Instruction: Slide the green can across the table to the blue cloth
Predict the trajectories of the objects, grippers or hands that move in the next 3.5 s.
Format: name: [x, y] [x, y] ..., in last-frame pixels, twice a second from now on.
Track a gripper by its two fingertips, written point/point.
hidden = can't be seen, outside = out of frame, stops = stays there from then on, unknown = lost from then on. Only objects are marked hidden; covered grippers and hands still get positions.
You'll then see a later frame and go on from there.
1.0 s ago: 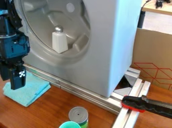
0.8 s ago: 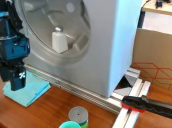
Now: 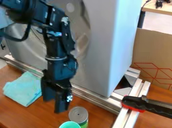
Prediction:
green can: [79, 119] [79, 119] [79, 119] [79, 119] [79, 119] [69, 110] [56, 99] [47, 93]
black robot gripper: [48, 100]/[61, 112] [71, 108]/[86, 122] [83, 118]/[103, 127] [90, 116]/[111, 127] [93, 126]/[114, 127] [78, 117]/[95, 127] [60, 103]/[75, 113] [44, 96]/[58, 105]

